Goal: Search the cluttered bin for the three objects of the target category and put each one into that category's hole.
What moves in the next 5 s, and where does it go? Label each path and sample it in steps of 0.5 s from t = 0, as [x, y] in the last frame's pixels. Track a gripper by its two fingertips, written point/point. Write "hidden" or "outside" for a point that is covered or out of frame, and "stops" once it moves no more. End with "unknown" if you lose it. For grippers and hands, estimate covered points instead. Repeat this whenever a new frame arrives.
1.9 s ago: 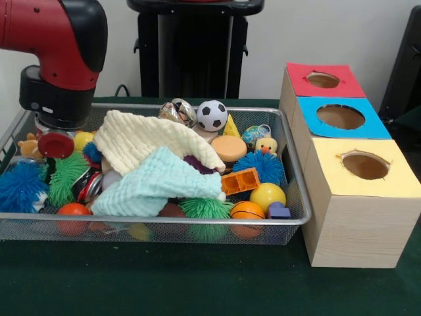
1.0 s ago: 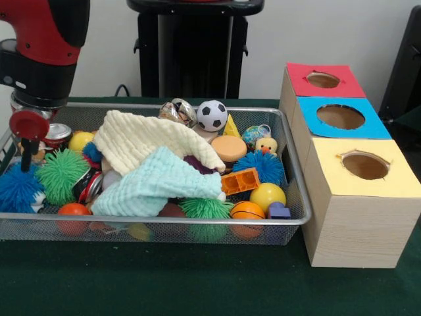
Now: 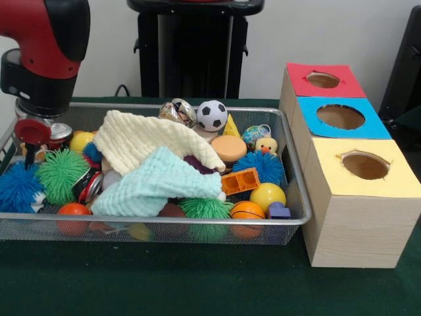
crushed clear plastic bottle: [28, 169] [28, 169] [26, 169] [27, 170] [29, 168] [31, 161] [44, 149] [68, 137] [95, 126] [122, 117] [154, 103]
blue spiky ball with face: [18, 190] [18, 190] [18, 190] [18, 190] [18, 190] [18, 189] [19, 188] [22, 186] [30, 181] [41, 166] [89, 157]
green spiky ball: [62, 176] [62, 176] [62, 176] [62, 176] [62, 176] [62, 176] [63, 177] [66, 178] [70, 178] [72, 178] [46, 189]
cream cloth: [153, 142] [153, 142] [153, 142] [153, 142] [153, 142] [153, 142] [153, 142] [153, 142] [159, 144] [162, 146] [169, 144]
crushed red and black can: [87, 186] [87, 186] [87, 186] [87, 186] [87, 186] [87, 186] [89, 186] [91, 186] [94, 187] [97, 187] [98, 187]
gripper: [35, 155]/[30, 169] [35, 155]/[30, 169] [29, 158]/[24, 172] [24, 165]/[23, 168] [24, 164]/[23, 168] [21, 151]/[18, 154] [31, 140]/[28, 143] [58, 128]/[55, 132] [81, 120]/[78, 123] [109, 111]/[106, 115] [140, 99]/[138, 103]

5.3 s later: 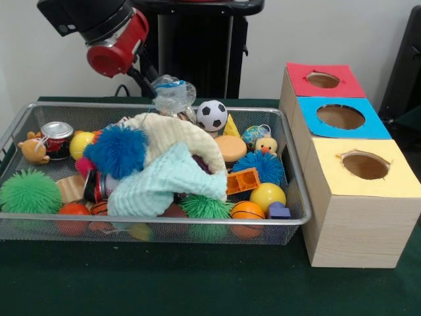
crushed clear plastic bottle: [173, 95] [197, 81] [216, 58] [220, 40] [217, 28] [218, 8] [213, 1] [212, 2] [212, 5] [209, 15] [210, 16]
blue spiky ball with face: [118, 151] [144, 142] [169, 127] [183, 116] [185, 108] [200, 94] [186, 83] [179, 83] [177, 89] [176, 105] [207, 104]
cream cloth: [172, 143] [183, 145] [191, 146] [193, 145] stops
crushed red and black can: [98, 186] [84, 191] stops
gripper: [160, 90]/[158, 94] [183, 79]/[182, 83] [206, 52]/[204, 56] [205, 36]/[204, 41] [201, 29]/[200, 34] outside/[203, 3] outside/[196, 3] [190, 1]/[189, 7] outside/[195, 4] [190, 12]/[189, 17] [192, 11]/[190, 16]

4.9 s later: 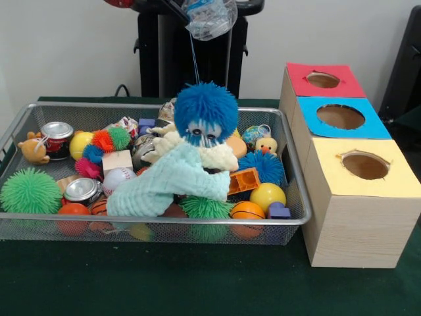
crushed clear plastic bottle: [210, 16] hidden [218, 0] [218, 5] [213, 4] [209, 0] [212, 12] [211, 18] [207, 11] [217, 14] [226, 18]
blue spiky ball with face: [206, 113] [209, 65] [203, 71] [180, 95] [191, 84] [213, 76] [203, 104] [185, 112] [189, 94] [208, 99] [202, 101]
gripper: [192, 12]/[190, 17] outside outside [197, 7]/[196, 11] outside outside [203, 15]/[203, 20] [196, 15]/[195, 19] [189, 4]/[190, 8] [211, 14]/[211, 18] [210, 14]/[210, 18]

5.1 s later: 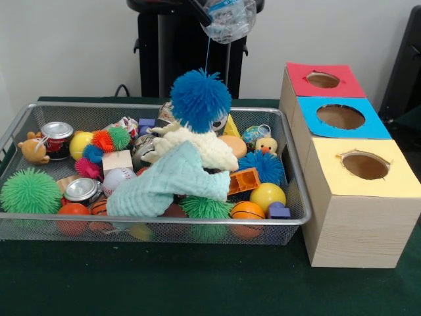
crushed clear plastic bottle: [228, 18] [239, 27] [251, 40] [265, 49] [281, 61] [295, 73] [305, 84] [322, 94] [329, 94] [339, 106] [341, 116]
blue spiky ball with face: [201, 101] [213, 112] [225, 119] [250, 131] [262, 147] [260, 153] [264, 151] [281, 157] [283, 155] [282, 150] [281, 149]
gripper: [214, 15]/[213, 18] [225, 24]/[224, 28] [238, 37]/[238, 41] [251, 45]/[251, 48] [267, 58]/[267, 61] [280, 68]/[280, 71] [291, 79]/[292, 82] [311, 90]/[312, 93] [319, 90]/[321, 93] [331, 104]/[332, 107] [331, 114]/[332, 117]

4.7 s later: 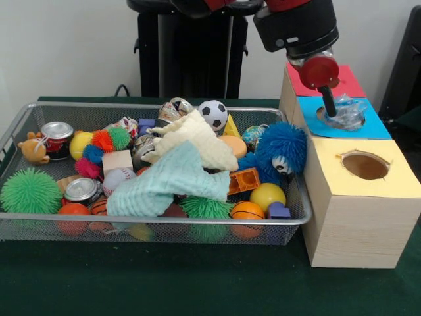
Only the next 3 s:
crushed clear plastic bottle: [344, 113] [339, 118] [339, 125] hidden hidden hidden hidden
blue spiky ball with face: [281, 149] [280, 149] [275, 156] stops
gripper: [335, 109]/[336, 112] [326, 116]/[327, 119] [326, 123]/[326, 126] [331, 120]/[333, 132] [330, 120]/[333, 132] [329, 109]/[330, 122] [304, 102]/[301, 116]

